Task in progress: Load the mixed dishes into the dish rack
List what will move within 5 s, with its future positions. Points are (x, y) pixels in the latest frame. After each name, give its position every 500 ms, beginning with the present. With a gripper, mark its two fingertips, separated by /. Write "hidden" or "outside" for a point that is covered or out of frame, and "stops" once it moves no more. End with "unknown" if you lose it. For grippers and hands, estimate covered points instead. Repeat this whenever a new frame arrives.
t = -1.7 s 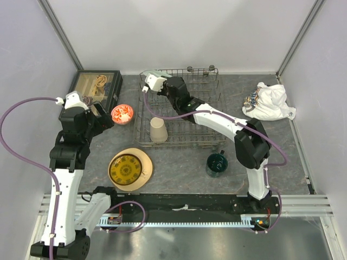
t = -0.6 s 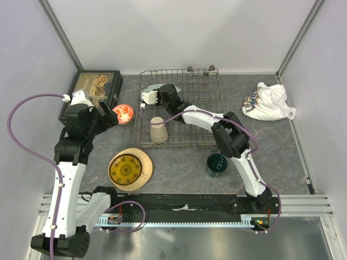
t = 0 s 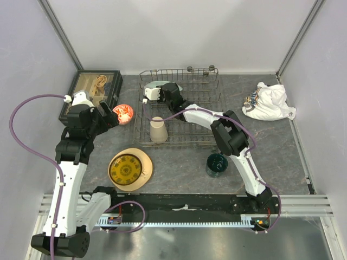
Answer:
robot's left gripper: (98, 123)/(116, 115) (99, 124)/(116, 116) (99, 124)/(117, 116) (100, 123)/(117, 116) (99, 124)/(117, 116) (99, 124)/(116, 116) (100, 125)/(117, 117) (107, 133)/(124, 125) (111, 137)/(127, 130) stops
robot's right gripper: (169, 85)/(169, 83) (168, 85)/(168, 83) (165, 84)/(167, 80) (164, 84)/(167, 76) (164, 89)/(168, 79) (162, 90)/(167, 80) (164, 91)/(171, 80) (177, 84)/(195, 74) (168, 149)/(181, 143) (153, 174)/(165, 171) (141, 175)/(150, 174)

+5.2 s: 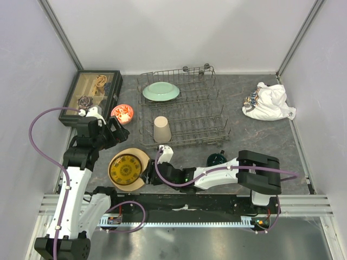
yellow patterned plate: (125, 168) (125, 168) (125, 168) (125, 169) (125, 169) (130, 167) (140, 156) (183, 121) (207, 111) (214, 111) (216, 113)
robot's left gripper: (112, 139)/(128, 132) (112, 139)/(128, 132) (112, 139)/(128, 132) (112, 139)/(128, 132) (112, 139)/(128, 133) (111, 138)/(127, 131) (107, 131)/(123, 124) (104, 130)/(121, 123) (104, 130)/(121, 123) (105, 132)/(122, 125) (106, 134)/(123, 127)
robot's right gripper: (141, 175)/(149, 174) (140, 172)/(145, 172) (140, 168)/(147, 168) (137, 167)/(142, 167) (141, 168)/(141, 168) (147, 166)/(147, 166) (151, 158)/(151, 158) (197, 121)/(197, 121) (214, 106)/(214, 106) (212, 105)/(212, 105) (215, 106)/(215, 106)

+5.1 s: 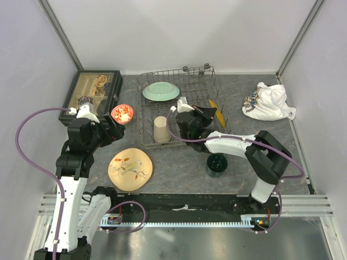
yellow patterned plate: (216, 113) (217, 117) (214, 122) (211, 125) (209, 126) stops
robot's right gripper: (216, 107)/(216, 107) (216, 111)/(216, 111) (214, 113)/(216, 111) (209, 118)/(219, 109) (203, 119)/(216, 109) (200, 124)/(214, 115) (197, 127)/(211, 117) (194, 129)/(209, 120) (188, 118)/(206, 112) (160, 162)/(177, 156) (150, 171)/(165, 173)

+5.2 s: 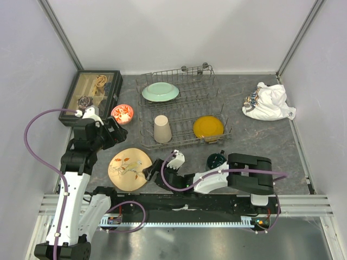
cream plate with bird design: (131, 169) (131, 169) (136, 173) (141, 177) (157, 176) (176, 169) (187, 154) (200, 133) (209, 113) (206, 97) (198, 88)
robot's left gripper: (109, 138)/(126, 131) (109, 138)/(126, 131) (109, 138)/(126, 131) (110, 138)/(126, 131) (112, 135)/(128, 129) (118, 134)/(133, 129) (124, 132)/(138, 130) (125, 132)/(139, 130) stops
robot's right gripper: (144, 170)/(158, 174) (144, 171)/(151, 174) (149, 173)/(149, 173) (158, 176)/(158, 176) (178, 177)/(178, 177) (195, 167)/(195, 167) (206, 153)/(206, 153) (221, 133)/(221, 133) (226, 113)/(226, 113) (219, 92)/(219, 92) (208, 76)/(208, 76)

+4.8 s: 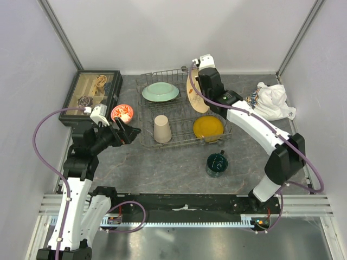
cream plate with bird design: (198, 91) (200, 84) (203, 78) (204, 77) (202, 82) (199, 84) (199, 88) (198, 92) stops
robot's right gripper: (210, 83)/(210, 83) (206, 65)/(206, 65) (204, 68)/(204, 68) (202, 69)/(202, 69) (198, 75)/(198, 75) (194, 78)/(195, 77) (194, 84)/(196, 75) (195, 91)/(199, 80) (197, 94)/(202, 82) (199, 99)/(204, 87) (199, 102)/(205, 90)

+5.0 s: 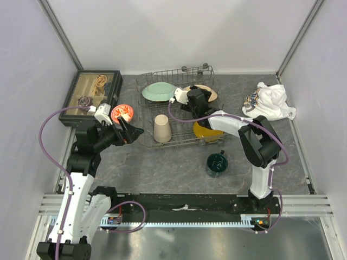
orange and white bowl: (123, 114) (123, 114) (123, 114) (123, 114) (123, 114) (123, 114) (122, 114) (122, 112) (119, 110) (116, 107) (119, 106)
robot's left gripper: (130, 132)/(142, 130) (130, 133)/(142, 130) (126, 131)/(139, 124) (119, 110)/(131, 105) (122, 109)/(133, 105) (124, 109)/(134, 106) (128, 110)/(134, 108) (131, 109)/(133, 109) (129, 109)/(130, 109) (122, 98)/(122, 98) (130, 103)/(130, 103)
robot's right gripper: (199, 102)/(205, 90) (193, 104)/(203, 92) (185, 122)/(201, 111) (193, 134)/(210, 124) (196, 134)/(213, 125) (199, 134)/(216, 126) (199, 135)/(217, 127) (200, 136)/(218, 127) (202, 135)/(219, 127) (203, 133)/(221, 127) (196, 131)/(214, 128)

